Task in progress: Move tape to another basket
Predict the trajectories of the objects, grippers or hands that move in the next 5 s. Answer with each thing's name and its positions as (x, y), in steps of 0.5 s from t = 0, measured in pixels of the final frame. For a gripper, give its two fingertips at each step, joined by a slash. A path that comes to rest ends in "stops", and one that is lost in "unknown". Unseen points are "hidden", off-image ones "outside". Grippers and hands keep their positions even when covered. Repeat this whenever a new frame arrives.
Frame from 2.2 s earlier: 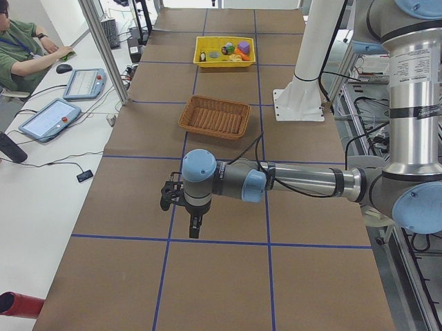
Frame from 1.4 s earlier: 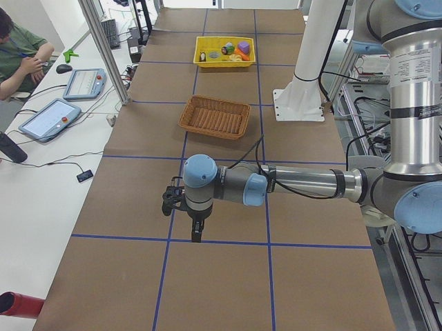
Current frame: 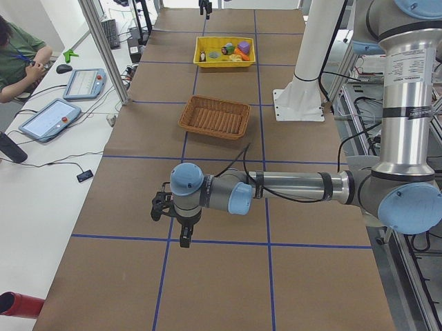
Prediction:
yellow tape roll: (214, 57) (214, 57) (214, 57) (214, 56) (213, 52) (212, 49) (211, 43) (207, 34) (210, 31) (213, 31) (220, 31)
robot's left gripper: (187, 242)/(192, 218) (184, 252)/(190, 228) (181, 249)/(187, 225) (179, 246)/(186, 222) (178, 246)/(185, 222) (180, 242)/(186, 218) (175, 237)/(183, 214) (161, 211)/(166, 187) (168, 176)/(168, 152) (180, 131)/(173, 109) (196, 95)/(186, 75)
robot's right gripper: (208, 21)/(203, 17) (213, 43)/(206, 39) (216, 49)/(209, 46) (217, 55)/(211, 51) (217, 58)/(212, 54) (213, 54)/(211, 53) (209, 41)/(208, 40) (207, 34)/(207, 33) (206, 32)/(207, 33) (212, 37)/(213, 38) (223, 39)/(224, 42)

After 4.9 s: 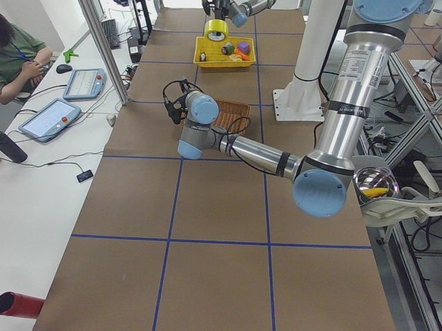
yellow tape roll: (216, 30) (228, 33) (234, 38) (236, 40) stops
robot's left gripper: (192, 104)/(183, 84) (204, 73)/(192, 56) (211, 54)/(199, 38) (222, 49)/(211, 33) (229, 47)/(219, 30) (231, 44)/(221, 27) (232, 44)/(223, 27) (234, 43)/(225, 28) (233, 41)/(226, 29) (232, 37)/(228, 31) (232, 36)/(229, 32)
robot's right gripper: (219, 38)/(220, 40) (230, 42)/(231, 45) (236, 48)/(237, 51) (236, 49)/(238, 53) (237, 49)/(238, 53) (238, 50)/(239, 53) (238, 50)/(239, 53) (238, 50)/(239, 53) (238, 50)/(239, 53) (237, 48)/(239, 54) (236, 41)/(240, 55)

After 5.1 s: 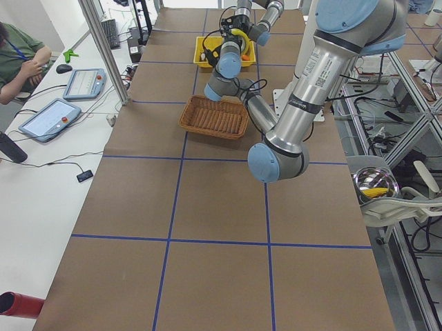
yellow tape roll: (237, 41) hidden hidden hidden hidden (215, 111) (213, 114) (211, 119) stops
robot's left gripper: (232, 36)/(229, 32) (231, 37)/(229, 33) (223, 48)/(221, 44) (215, 63)/(213, 59) (217, 83)/(215, 80) (213, 102)/(212, 99) (211, 111)/(210, 108) (212, 114)/(210, 106) (210, 113)/(211, 101) (198, 142)/(202, 129) (187, 179)/(189, 161)
robot's right gripper: (236, 42)/(240, 56) (231, 41)/(233, 53) (210, 28)/(211, 36) (192, 20)/(195, 23) (186, 15)/(188, 13) (190, 16)/(189, 11) (194, 17)/(192, 11) (195, 16)/(193, 9) (198, 10)/(195, 3) (205, 2)/outside (210, 4)/outside

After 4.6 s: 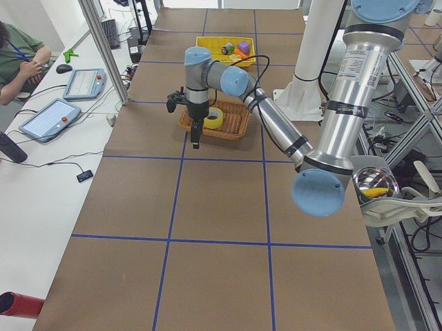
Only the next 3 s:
robot's left gripper: (196, 148)/(200, 135) (184, 188)/(187, 168) (175, 239)/(179, 214) (188, 257)/(191, 231) (193, 259)/(193, 233) stops
robot's right gripper: (206, 2)/outside (210, 4)/outside (214, 7)/(212, 0) stops

